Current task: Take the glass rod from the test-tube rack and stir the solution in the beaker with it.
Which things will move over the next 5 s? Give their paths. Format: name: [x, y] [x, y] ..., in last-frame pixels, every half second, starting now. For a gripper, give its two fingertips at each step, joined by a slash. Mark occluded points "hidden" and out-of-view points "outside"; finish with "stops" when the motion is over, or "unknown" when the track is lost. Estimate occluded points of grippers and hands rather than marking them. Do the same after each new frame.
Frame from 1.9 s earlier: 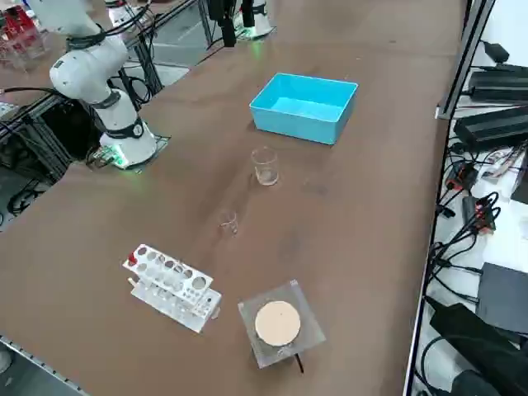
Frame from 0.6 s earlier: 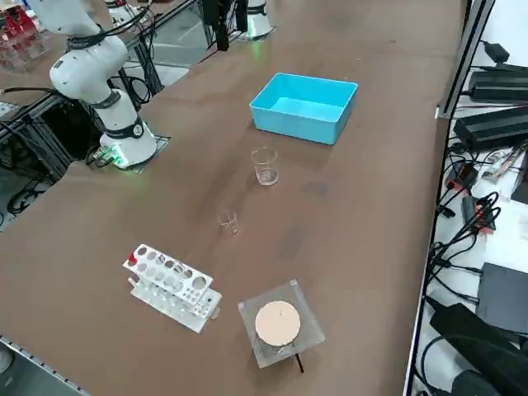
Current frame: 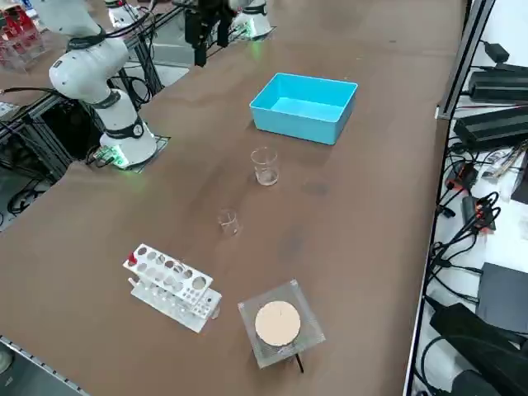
gripper: [200, 65]/[222, 47] [183, 106]/[210, 90] [143, 200]/[169, 171] [124, 252]/[150, 220] [136, 269]/[161, 242] [148, 264]/[166, 244] [153, 267]/[170, 250] [156, 265]/[167, 254] [158, 262]/[165, 255] stops

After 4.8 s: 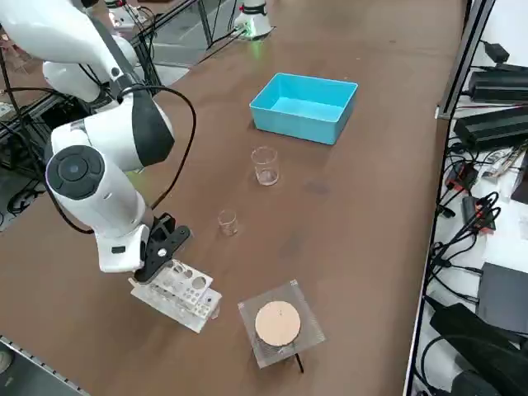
glass rod: [167, 274] [163, 270] [159, 266] [156, 232] [169, 191] [223, 154] [253, 139] [259, 145] [264, 150] [265, 154] [266, 158]
gripper: [159, 258]/[162, 254] [158, 258]/[161, 255] [151, 250]/[155, 247] [133, 231]/[137, 228] [162, 172]/[166, 168] [233, 126]/[236, 123] [257, 115]/[259, 113] [264, 130]/[266, 128] [260, 138]/[263, 136] [259, 144]/[261, 142] [263, 143]/[266, 141]

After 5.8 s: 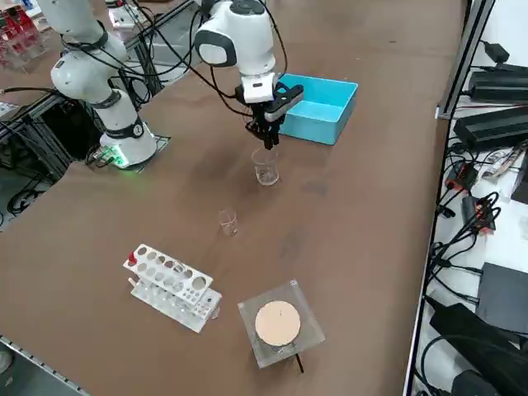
glass rod: [270, 162] [266, 163] [262, 165] [262, 165] [265, 163] [269, 162] [267, 168] [265, 170] [262, 167] [264, 159] [265, 152]
gripper: [271, 148]/[273, 146] [268, 154]/[270, 152] [260, 157]/[262, 156] [253, 151]/[255, 150] [263, 145]/[265, 144] [271, 148]/[273, 147] [267, 158]/[269, 157] [258, 159]/[261, 158] [258, 154]/[260, 153] [265, 147]/[268, 146] [270, 142]/[272, 141]

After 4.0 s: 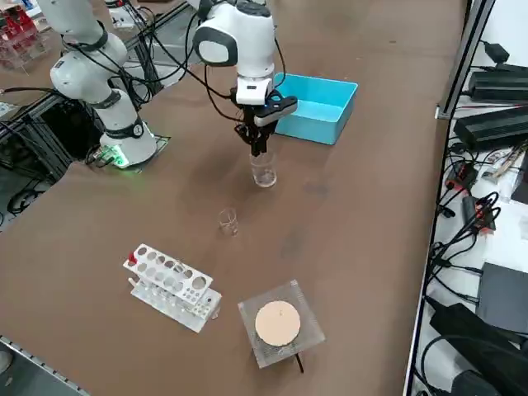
glass rod: [262, 167] [264, 159] [265, 152] [257, 148] [239, 146] [211, 177] [179, 218] [155, 249] [156, 251] [157, 254] [160, 256]
gripper: [258, 154]/[260, 153] [265, 147]/[268, 146] [270, 142]/[272, 141] [258, 124]/[261, 123] [238, 122]/[241, 121] [182, 171]/[185, 169] [156, 221]/[158, 220] [141, 236]/[143, 234] [145, 242]/[148, 240] [147, 241]/[149, 240] [150, 239]/[151, 238]

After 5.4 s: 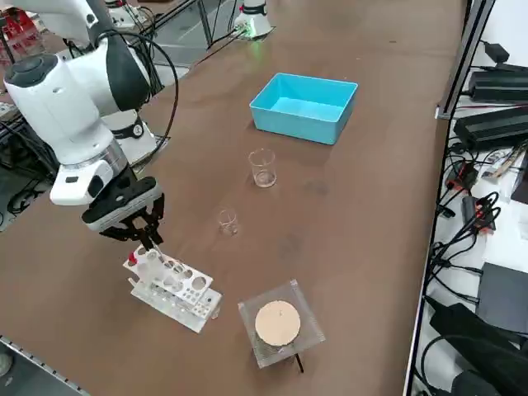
glass rod: [162, 258] [162, 261] [163, 263] [168, 266] [174, 269] [176, 270] stops
gripper: [152, 245]/[154, 244] [152, 248]/[154, 247] [152, 251]/[154, 249] [155, 253]/[157, 252] [161, 257]/[163, 256] [151, 262]/[173, 247] [151, 236]/[184, 211] [172, 174]/[203, 145] [204, 111]/[225, 86] [239, 77]/[257, 59] [241, 65]/[258, 49]

